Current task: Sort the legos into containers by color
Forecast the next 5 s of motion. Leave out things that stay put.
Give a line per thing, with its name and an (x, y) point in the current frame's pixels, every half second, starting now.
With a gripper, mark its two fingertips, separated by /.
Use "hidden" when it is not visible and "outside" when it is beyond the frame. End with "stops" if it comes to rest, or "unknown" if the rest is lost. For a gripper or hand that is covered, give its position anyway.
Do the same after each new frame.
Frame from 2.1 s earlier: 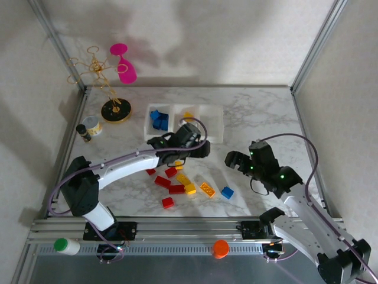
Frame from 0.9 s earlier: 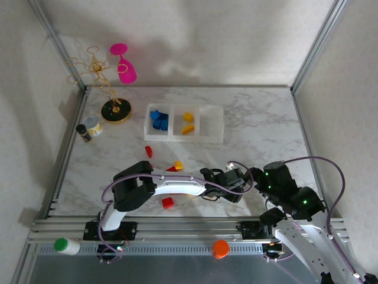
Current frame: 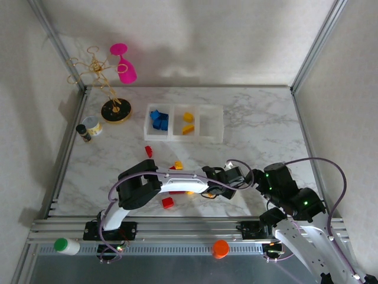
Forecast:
robot's left gripper: (224, 184)/(232, 189) (205, 142)/(214, 143) (159, 117)/(168, 115) (152, 117)/(163, 114) (149, 115)/(163, 111) (149, 141)/(168, 138) (144, 165)/(163, 160) (143, 167)/(162, 163) (142, 168)/(161, 163) (140, 163)/(159, 158) (136, 156)/(156, 150)
robot's right gripper: (251, 177)/(269, 191) (238, 164)/(256, 174) (213, 152)/(229, 159) (200, 149)/(216, 154) (197, 150)/(215, 153) (191, 176)/(209, 173) (185, 193)/(202, 187) (184, 192)/(197, 187) (186, 189)/(194, 186) (188, 176)/(197, 174) (186, 144)/(195, 143)

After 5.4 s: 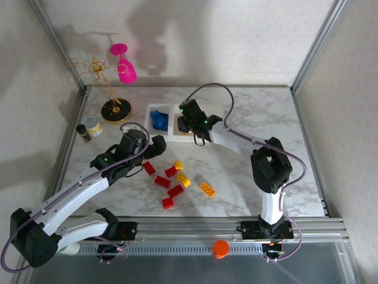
small yellow lego brick: (178, 165) (178, 165) (178, 165) hidden hidden hidden hidden hidden hidden hidden (181, 119)
robot's left gripper: (141, 147)/(161, 140) (142, 145)/(161, 138) (144, 150)/(163, 144) (140, 160)/(158, 154) (139, 162)/(157, 155) (137, 163)/(156, 155) (137, 163)/(156, 155) (140, 158)/(159, 150) (143, 149)/(162, 142) (144, 149)/(163, 141) (144, 159)/(162, 152)
robot's right gripper: (183, 122)/(191, 122) (180, 111)/(193, 110) (183, 131)/(198, 129) (177, 164)/(191, 160) (179, 172)/(190, 168) (175, 168)/(184, 164) (176, 166)/(182, 163) (180, 145)/(187, 143) (179, 116)/(188, 115) (181, 118)/(193, 116) (184, 157)/(197, 153)

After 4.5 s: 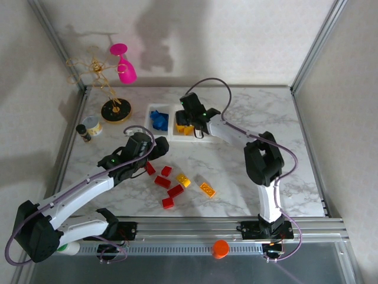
curved yellow lego brick: (183, 180) (183, 180) (183, 180) (183, 180) (183, 180) hidden hidden (184, 123) stops
robot's left gripper: (144, 149)/(163, 141) (144, 159)/(162, 151) (142, 169)/(160, 161) (139, 171)/(157, 162) (137, 170)/(155, 162) (136, 163)/(154, 154) (141, 152)/(159, 143) (143, 150)/(161, 142) (146, 158)/(164, 151) (154, 171)/(171, 165) (153, 173)/(170, 166)
robot's right gripper: (180, 117)/(192, 116) (184, 156)/(197, 152) (177, 180)/(190, 174) (180, 181)/(190, 177) (182, 177)/(188, 175) (186, 148)/(192, 147) (182, 120)/(188, 119) (180, 118)/(192, 116) (193, 153)/(207, 149) (198, 192)/(214, 185) (204, 193)/(218, 189)

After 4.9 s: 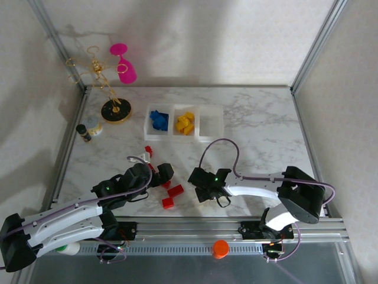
robot's left gripper: (153, 173)/(170, 167) (152, 173)/(168, 166) (152, 169)/(169, 162) (146, 155)/(164, 146) (141, 148)/(159, 139) (143, 148)/(161, 139) (138, 154)/(156, 146) (132, 162)/(149, 153) (127, 165)/(145, 155) stops
robot's right gripper: (203, 194)/(217, 189) (205, 192)/(214, 189) (205, 189)/(211, 187) (189, 148)/(195, 147) (182, 119)/(188, 119) (175, 118)/(186, 116) (173, 144)/(186, 141) (161, 169)/(177, 166) (161, 169)/(176, 169) (168, 171)/(178, 170) (172, 169)/(178, 169)

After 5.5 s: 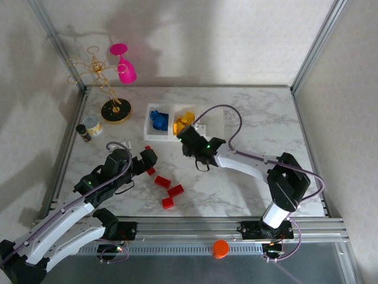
long red lego brick: (175, 191) (175, 191) (175, 191) (175, 191) (175, 191) (175, 191) (175, 191) (174, 189) hidden hidden (194, 154)
small red lego brick: (168, 203) (168, 203) (168, 203) (168, 203) (168, 203) (168, 203) (166, 202) (159, 200) stops
robot's left gripper: (136, 163)/(153, 153) (152, 162)/(169, 155) (155, 156)/(172, 149) (152, 156)/(169, 149) (144, 165)/(161, 157) (137, 171)/(155, 161) (130, 171)/(149, 161) (129, 170)/(148, 159) (130, 169)/(148, 159) (131, 168)/(149, 158) (142, 163)/(161, 154)
robot's right gripper: (188, 146)/(195, 146) (208, 121)/(215, 122) (207, 117)/(216, 118) (200, 128)/(213, 128) (194, 168)/(209, 163) (185, 197)/(198, 187) (176, 200)/(190, 187) (169, 190)/(184, 177) (174, 187)/(182, 180) (177, 181)/(182, 177) (202, 141)/(208, 141)

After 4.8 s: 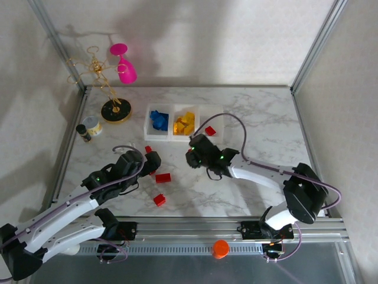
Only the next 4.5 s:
long red lego brick: (194, 154) hidden hidden hidden hidden (209, 121) stops
long red lego brick: (163, 178) (163, 178) (163, 178) (163, 178) (163, 178) (163, 178) (163, 177) (163, 176) (165, 173) (177, 162)
robot's left gripper: (137, 165)/(155, 156) (151, 156)/(169, 148) (153, 151)/(172, 144) (150, 150)/(169, 142) (137, 159)/(156, 150) (128, 165)/(147, 155) (124, 167)/(142, 156) (123, 166)/(141, 155) (124, 166)/(142, 155) (129, 165)/(147, 155)
robot's right gripper: (190, 157)/(196, 155) (205, 121)/(211, 121) (206, 111)/(214, 111) (200, 111)/(212, 111) (181, 163)/(195, 157) (170, 185)/(182, 175) (161, 185)/(175, 172) (160, 180)/(172, 169) (163, 178)/(169, 172) (171, 175)/(177, 171)

